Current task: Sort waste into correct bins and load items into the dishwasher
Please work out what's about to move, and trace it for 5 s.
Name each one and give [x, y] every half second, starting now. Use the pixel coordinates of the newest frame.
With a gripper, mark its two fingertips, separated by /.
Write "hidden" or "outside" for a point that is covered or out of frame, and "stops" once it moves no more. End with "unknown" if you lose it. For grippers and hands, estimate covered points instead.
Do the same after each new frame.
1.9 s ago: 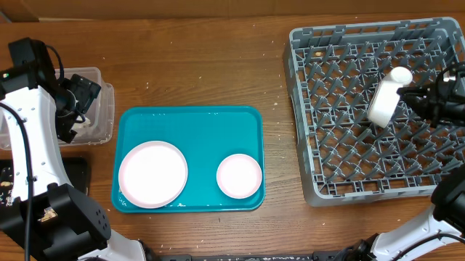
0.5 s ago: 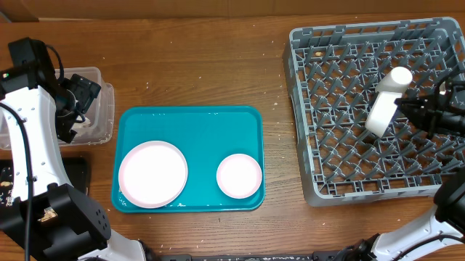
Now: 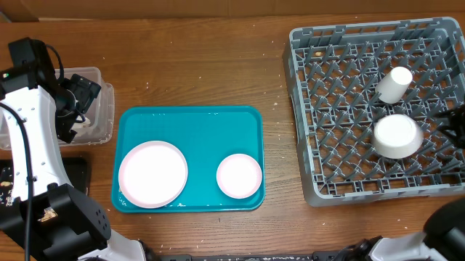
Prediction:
small pink bowl: [239, 176] [239, 176] [239, 176] [241, 176] [292, 131] [367, 72] [411, 71] [432, 82] [436, 105] [436, 113] [436, 113]
robot's right gripper: [435, 115]/[439, 126] [365, 82]/[396, 103] [226, 152]/[255, 145] [216, 181]/[241, 169] [225, 169]/[225, 169] [385, 53]/[385, 53] [430, 60]/[430, 60] [435, 81]/[435, 81] [458, 109]/[458, 117] [446, 74]/[459, 96] [210, 95]/[240, 86]

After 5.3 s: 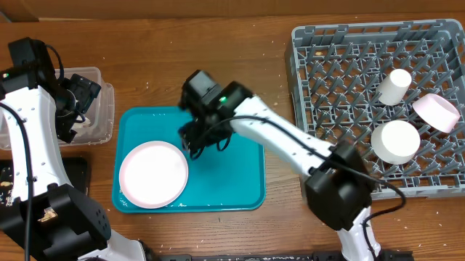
pink plate: [153, 175] [153, 175] [153, 175] [153, 175] [163, 167] [178, 155] [240, 78] [360, 33] [392, 29] [384, 41] [378, 48]
robot's right gripper: [184, 148]/[204, 139] [179, 176]/[195, 164] [182, 176]/[194, 167] [185, 160]/[196, 153] [183, 164]/[193, 155] [205, 144]/[205, 144] [276, 67]/[277, 67] [415, 32]/[415, 32] [428, 43]/[428, 43] [429, 41]/[429, 41] [421, 45]/[421, 45]

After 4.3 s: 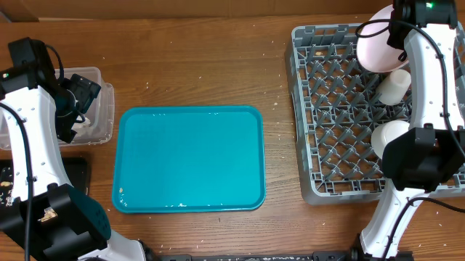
pink plate: [386, 38] [381, 45] [375, 52] stops
robot's right gripper: [425, 43]/[425, 43] [423, 42]/[423, 42] [409, 42]/[411, 42] [366, 33]/[410, 44] [322, 81]/[364, 91] [316, 107]/[364, 113] [309, 107]/[356, 113] [317, 62]/[363, 58] [310, 123]/[350, 108] [324, 145]/[364, 134] [336, 147]/[376, 143]

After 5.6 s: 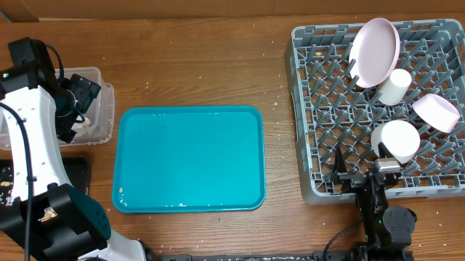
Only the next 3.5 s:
robot's left gripper: [75, 132]/[94, 98] [77, 136]/[96, 103] [94, 120]/[129, 100] [123, 149]/[159, 144] [119, 157]/[157, 152] stops

